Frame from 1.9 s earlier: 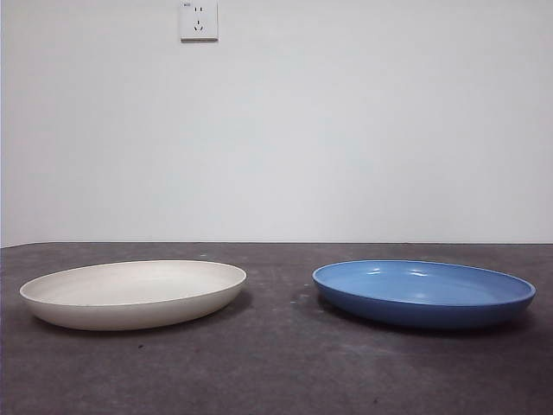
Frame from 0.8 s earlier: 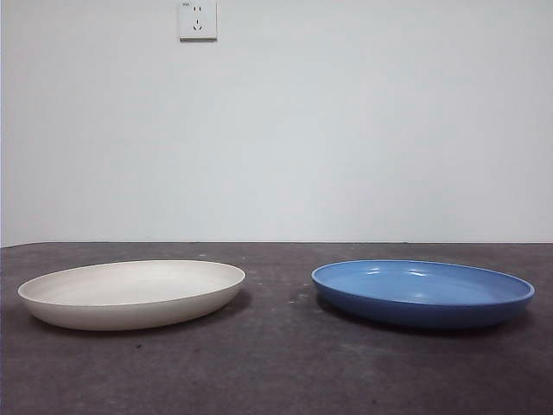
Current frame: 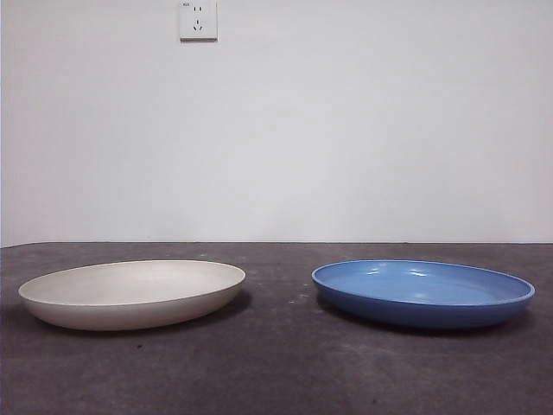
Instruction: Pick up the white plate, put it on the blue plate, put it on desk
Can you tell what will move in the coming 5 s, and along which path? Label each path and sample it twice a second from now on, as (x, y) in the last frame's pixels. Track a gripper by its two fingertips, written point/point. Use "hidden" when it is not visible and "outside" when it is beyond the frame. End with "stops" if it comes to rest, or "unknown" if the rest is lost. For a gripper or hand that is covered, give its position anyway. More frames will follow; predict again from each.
white plate: (132, 295) (132, 295) (132, 295) (132, 295) (132, 295) (132, 295) (132, 295) (132, 295) (134, 295) (141, 295) (152, 274)
left gripper: outside outside outside outside (12, 161)/(92, 130) (11, 213)/(92, 193) (12, 269)/(92, 255) (27, 288)/(102, 272) (39, 290)/(99, 277) (58, 291)/(83, 286) (73, 264)/(81, 262)

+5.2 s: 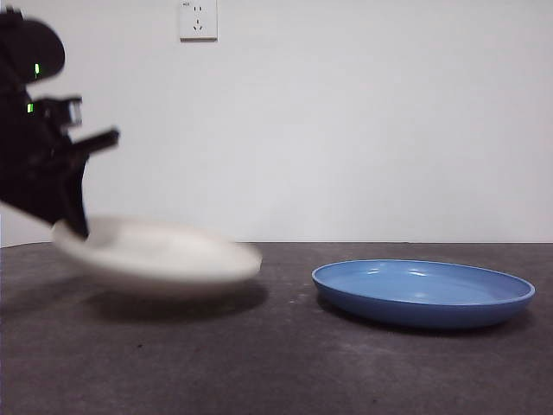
white plate: (157, 256) (245, 198) (339, 177) (400, 227) (415, 261) (419, 270) (421, 277) stops
left gripper: (78, 239)/(86, 238) (161, 192)/(169, 190) (250, 170)/(257, 167) (304, 215)/(311, 213) (318, 247)/(325, 245) (319, 252)/(338, 248) (310, 256)/(356, 245) (301, 230)/(356, 213) (244, 109)/(295, 82) (176, 46)/(219, 17) (120, 29)/(151, 0)

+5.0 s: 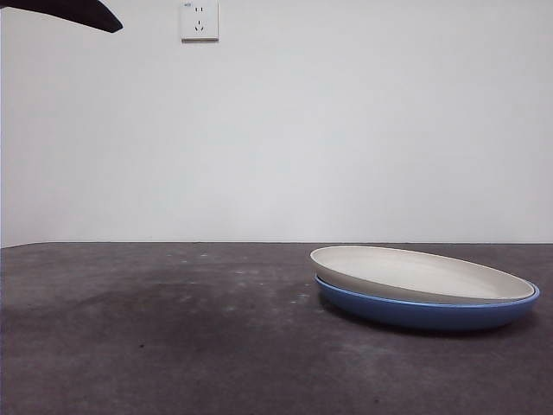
white plate: (422, 278) (422, 278) (422, 278) (422, 278) (422, 278) (422, 278) (426, 282) (424, 266) (402, 224) (350, 200) (299, 217)
blue plate: (427, 297) (427, 297) (427, 297) (427, 297) (427, 297) (427, 297) (431, 301) (429, 284) (406, 241) (354, 216) (304, 234)
right gripper: outside outside (540, 139)/(551, 161) (502, 218)/(551, 240) (494, 269)/(549, 292) (501, 284)/(535, 295) (510, 291)/(522, 295) (508, 272)/(517, 275) (487, 227)/(496, 230) (435, 200)/(444, 203) (383, 213)/(391, 215)

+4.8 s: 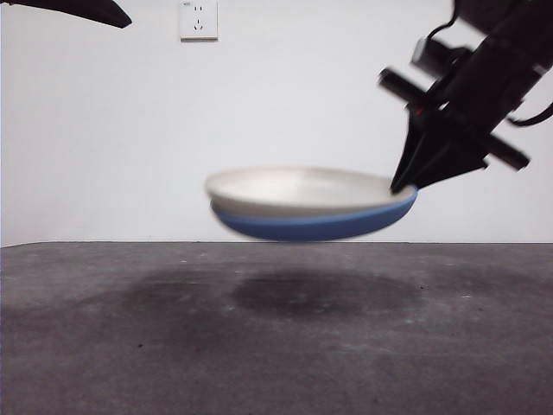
white plate: (308, 195) (283, 255) (276, 272) stops
blue plate: (313, 211) (288, 274) (280, 289) stops
right gripper: (393, 192)/(401, 195) (367, 249)/(375, 250) (360, 270)/(369, 273) (356, 245)/(385, 256) (367, 188)/(409, 205) (407, 75)/(449, 105) (458, 0)/(499, 22) (469, 0)/(510, 6) outside outside outside

